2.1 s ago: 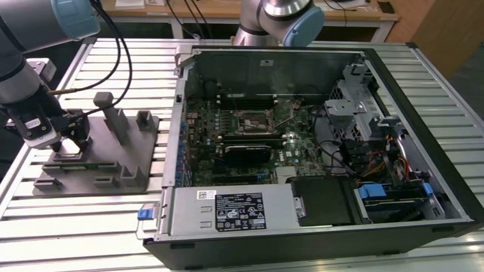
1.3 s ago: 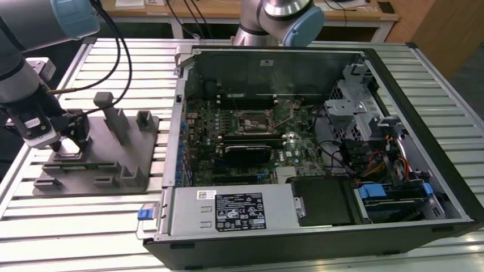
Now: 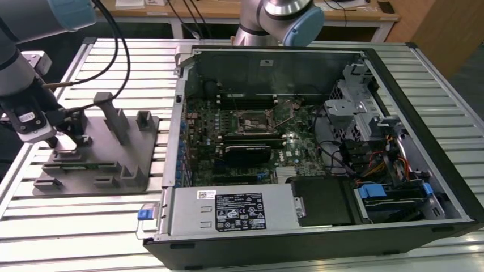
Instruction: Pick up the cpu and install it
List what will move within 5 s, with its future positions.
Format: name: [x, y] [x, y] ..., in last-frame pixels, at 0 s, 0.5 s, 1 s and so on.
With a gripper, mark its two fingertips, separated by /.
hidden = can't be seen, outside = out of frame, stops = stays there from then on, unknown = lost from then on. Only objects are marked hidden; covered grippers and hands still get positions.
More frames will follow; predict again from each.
silver square CPU: [67, 144] [65, 141] [63, 140] [61, 138] [60, 136] [58, 135] [57, 133] [55, 131] [54, 130] [52, 128] [51, 126]
gripper: [84, 148]/[63, 149] [83, 146]/[62, 148] [82, 145]/[60, 146] [81, 143]/[59, 145] [80, 142]/[57, 143] [78, 140]/[56, 142] [77, 139]/[55, 140] [76, 138]/[53, 139] [75, 136]/[52, 138] [74, 135]/[51, 136] [73, 133]/[49, 134]

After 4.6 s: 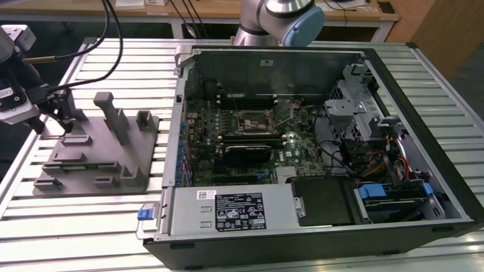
silver square CPU: [52, 128] [51, 126] [49, 124] [47, 122] [46, 121] [44, 119] [42, 117] [40, 114] [38, 113] [37, 111] [35, 109]
gripper: [74, 134]/[50, 136] [72, 133]/[49, 134] [71, 131]/[47, 132] [69, 129]/[46, 131] [68, 127]/[44, 129] [66, 125]/[42, 127] [65, 123]/[40, 125] [63, 121]/[38, 123] [62, 120]/[36, 121] [60, 118]/[35, 119] [59, 116]/[33, 117]

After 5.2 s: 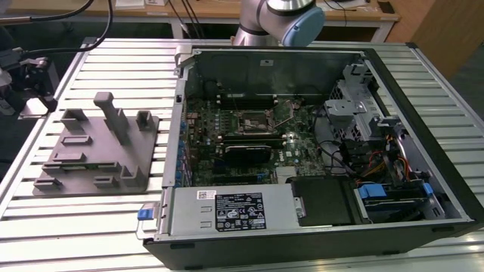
silver square CPU: [34, 108] [31, 105] [28, 101] [24, 98] [21, 94] [18, 91] [16, 87] [13, 84] [11, 81] [9, 78] [7, 75]
gripper: [58, 115]/[32, 116] [56, 113]/[30, 114] [54, 110]/[27, 111] [51, 107]/[24, 108] [47, 102]/[20, 103] [45, 99]/[17, 100] [43, 96]/[14, 97] [40, 93]/[11, 94] [38, 90]/[8, 91] [35, 86]/[5, 87] [32, 82]/[1, 83]

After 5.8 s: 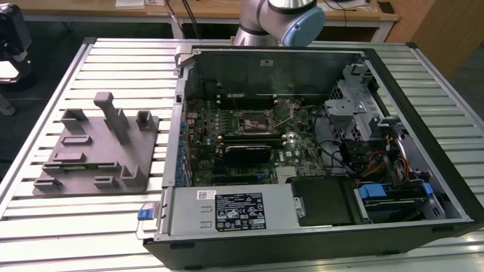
silver square CPU: [5, 71] [11, 71] [18, 71] [25, 72] [32, 72] [38, 71] [44, 71] [50, 71] [56, 71] [62, 71] [67, 71]
gripper: [33, 82]/[2, 83] [39, 82]/[9, 83] [46, 82]/[16, 83] [53, 82]/[23, 83] [59, 82]/[30, 83] [65, 82]/[35, 83] [71, 82]/[41, 83] [76, 82]/[47, 83] [82, 82]/[52, 82] [87, 81]/[58, 82] [92, 81]/[63, 82]

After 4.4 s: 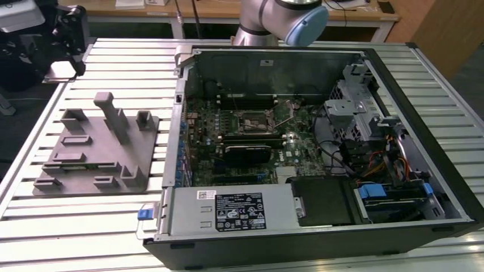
silver square CPU: [60, 71] [66, 71] [72, 71] [78, 71] [83, 70] [88, 70] [93, 70] [99, 70] [105, 70] [111, 70] [118, 70]
gripper: [86, 81]/[57, 82] [91, 81]/[62, 82] [97, 81]/[68, 82] [102, 81]/[73, 82] [107, 81]/[78, 82] [111, 81]/[83, 82] [116, 81]/[88, 82] [122, 81]/[93, 82] [128, 81]/[99, 82] [134, 81]/[106, 82] [140, 81]/[112, 82]

